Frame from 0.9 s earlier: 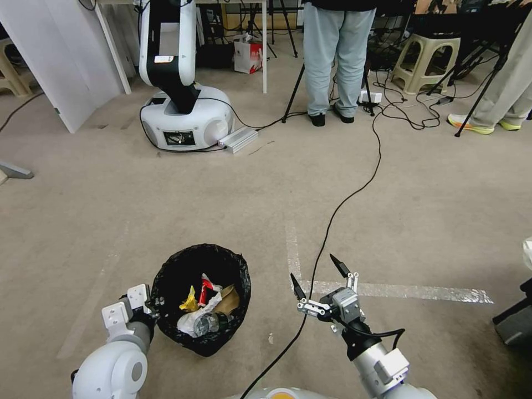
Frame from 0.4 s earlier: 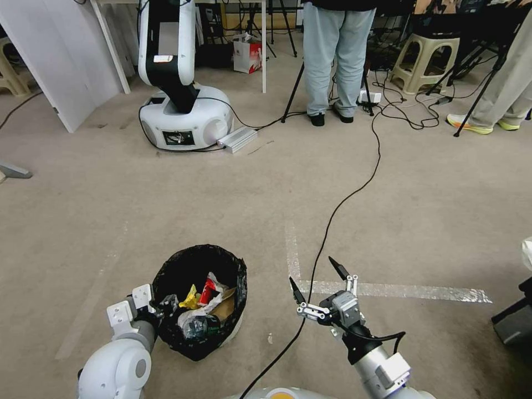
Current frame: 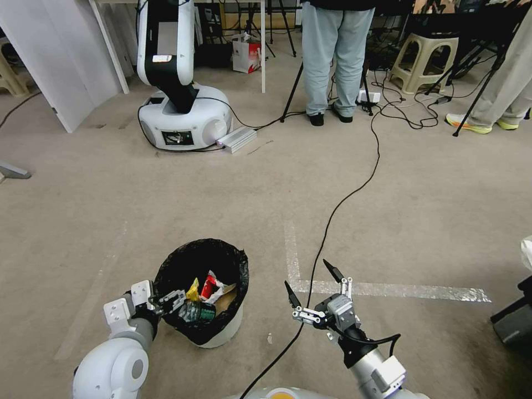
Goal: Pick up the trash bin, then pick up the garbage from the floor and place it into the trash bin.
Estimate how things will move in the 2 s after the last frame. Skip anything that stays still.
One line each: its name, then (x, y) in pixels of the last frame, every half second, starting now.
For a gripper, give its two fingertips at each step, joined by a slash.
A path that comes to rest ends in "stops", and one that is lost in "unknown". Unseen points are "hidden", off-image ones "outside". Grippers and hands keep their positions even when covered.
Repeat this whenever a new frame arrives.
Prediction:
robot's left gripper: (148, 299)/(181, 287) (143, 294)/(180, 280) (143, 275)/(190, 276) (140, 280)/(188, 279) (139, 281)/(187, 279)
robot's right gripper: (324, 262)/(287, 283) (317, 264)/(281, 287) (353, 244)/(310, 253) (364, 249)/(320, 256) (363, 249)/(319, 256)

